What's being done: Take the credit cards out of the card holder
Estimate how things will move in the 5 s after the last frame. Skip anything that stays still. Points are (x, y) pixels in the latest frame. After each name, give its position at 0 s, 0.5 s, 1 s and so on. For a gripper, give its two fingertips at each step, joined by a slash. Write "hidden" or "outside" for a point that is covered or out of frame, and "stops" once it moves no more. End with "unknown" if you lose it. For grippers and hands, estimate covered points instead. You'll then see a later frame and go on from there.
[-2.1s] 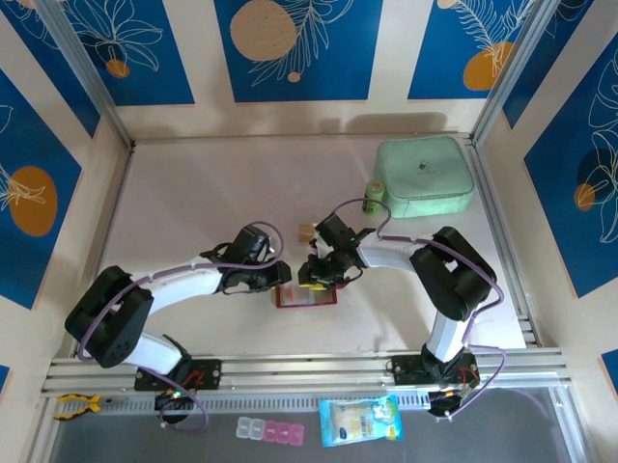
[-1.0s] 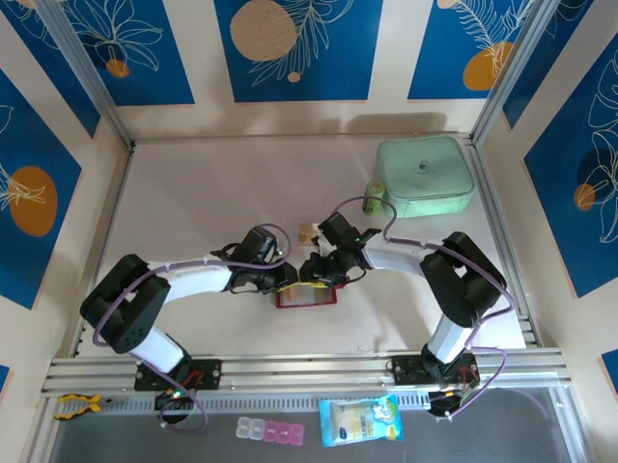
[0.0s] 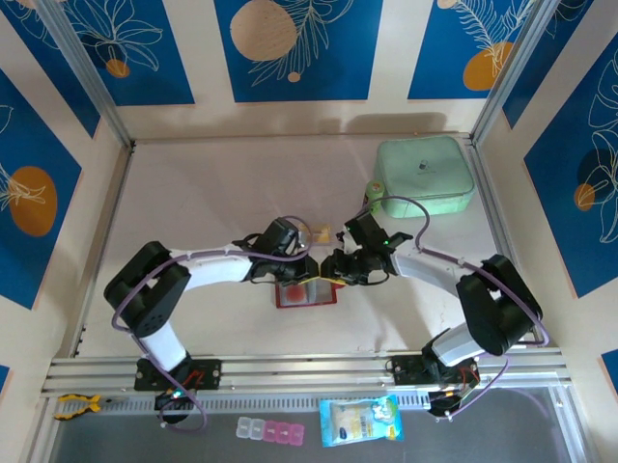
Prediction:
robot's left gripper: (315, 277)/(318, 276) (316, 276)/(325, 273) (311, 277)/(318, 274) (284, 281)/(288, 279) (281, 285)/(281, 285) (279, 288)/(279, 288) (281, 286)/(281, 285) stops
robot's right gripper: (323, 276)/(332, 278) (329, 273)/(337, 276) (326, 276)/(334, 279) (305, 278)/(313, 280) (301, 281)/(308, 283) (299, 282)/(306, 284) (299, 284)/(305, 285) (299, 284)/(305, 285) (301, 284)/(307, 285) (304, 284)/(310, 285) (306, 282)/(313, 283)

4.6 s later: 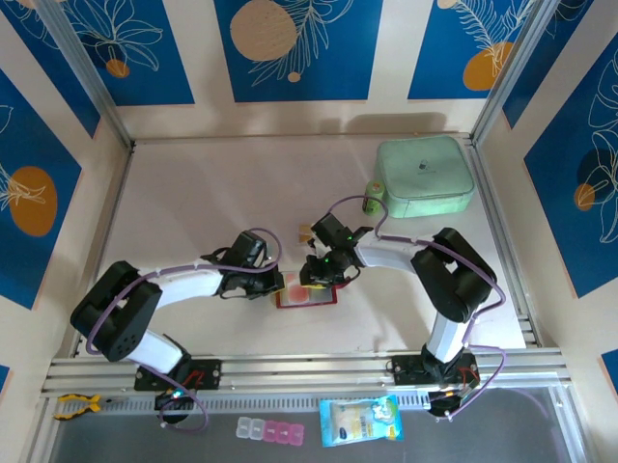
red and white credit card: (297, 287) (297, 287) (298, 287) (298, 287) (299, 287) (299, 287) (300, 287) (307, 282) (316, 277) (325, 272) (327, 251)
robot's right gripper: (305, 284)/(311, 285) (306, 282)/(313, 283) (305, 282)/(312, 283) (304, 283)/(311, 284) (302, 282)/(308, 283) (305, 283)/(307, 283) (307, 281)/(308, 282) (311, 280)/(313, 280) (322, 276)/(323, 276) (329, 265)/(330, 264) (330, 249)/(331, 249)

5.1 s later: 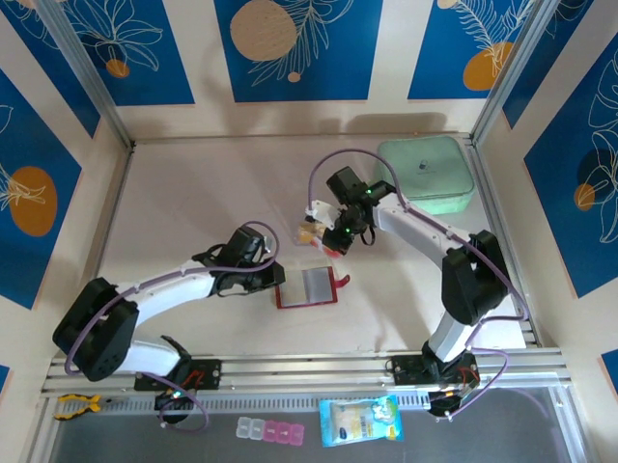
red and white credit card: (327, 247) (320, 221) (318, 215) (315, 215) stops
robot's left gripper: (281, 280)/(284, 279) (274, 282)/(278, 281) (271, 282)/(274, 281) (268, 283)/(272, 281) (269, 283)/(273, 282) (276, 285)/(279, 284) (277, 287)/(278, 287) (278, 285)/(279, 285) (278, 283)/(279, 283) (277, 287)/(278, 287) (277, 288)/(277, 288)
robot's right gripper: (329, 244)/(330, 244) (322, 218)/(322, 218) (316, 205)/(316, 205) (318, 214)/(318, 210) (317, 208)/(318, 204) (317, 231)/(320, 229) (311, 259)/(313, 258) (306, 270)/(309, 270) (299, 277)/(306, 277) (292, 279)/(302, 279) (291, 284)/(301, 285)

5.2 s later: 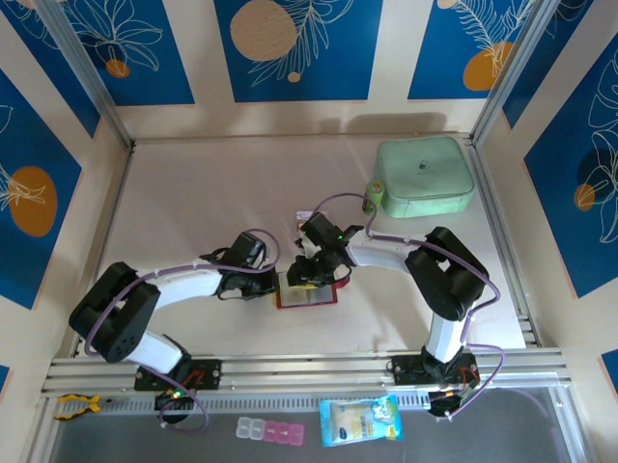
robot's left gripper: (277, 288)/(277, 288) (277, 288)/(277, 288) (277, 287)/(277, 287) (280, 281)/(283, 280) (285, 282)/(292, 279) (286, 284)/(294, 281) (292, 283)/(297, 281) (298, 277)/(304, 275) (315, 276)/(322, 273) (332, 269)/(340, 267) (328, 273)/(336, 271)
robot's right gripper: (292, 285)/(301, 286) (298, 287)/(308, 287) (299, 286)/(308, 286) (303, 286)/(310, 286) (304, 286)/(309, 287) (304, 286)/(309, 287) (304, 284)/(311, 285) (313, 273)/(321, 274) (339, 256)/(350, 266) (360, 257)/(367, 273) (368, 254)/(372, 271)

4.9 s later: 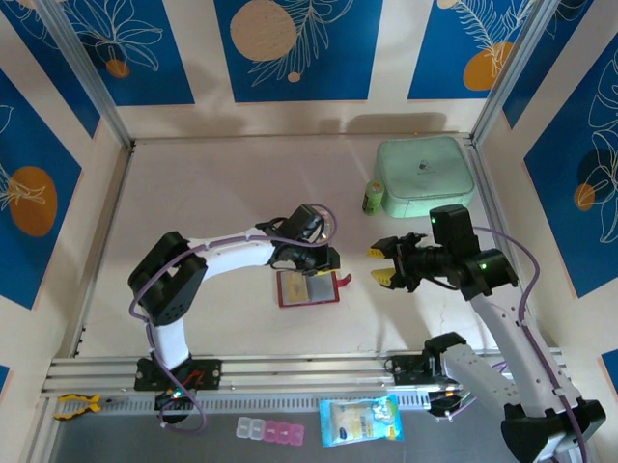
robot's left gripper: (330, 271)/(338, 269) (314, 276)/(322, 274) (295, 285)/(304, 284) (286, 294)/(294, 292) (279, 288)/(285, 286) (282, 282)/(285, 281) (284, 283)/(286, 282) (284, 282)/(285, 282) stops
robot's right gripper: (369, 254)/(374, 271) (368, 248)/(372, 265) (367, 247)/(370, 263) (359, 250)/(364, 263) (337, 271)/(345, 278) (313, 274)/(321, 278) (298, 275)/(305, 278) (299, 279)/(305, 280) (301, 281)/(305, 283) stops

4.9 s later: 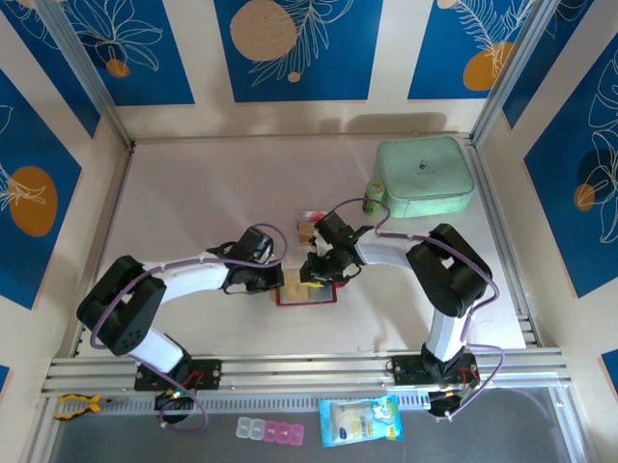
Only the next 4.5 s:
gold credit card: (297, 286) (300, 286) (300, 286) (300, 286) (299, 286) (298, 286) (298, 286) (298, 286) (303, 285) (311, 283)
robot's right gripper: (304, 282)/(309, 283) (307, 282)/(313, 283) (306, 277)/(312, 278) (307, 279)/(314, 280) (308, 283)/(315, 285) (306, 284)/(313, 286) (306, 285)/(311, 286) (305, 284)/(309, 286) (312, 282)/(312, 283) (321, 280)/(321, 280)

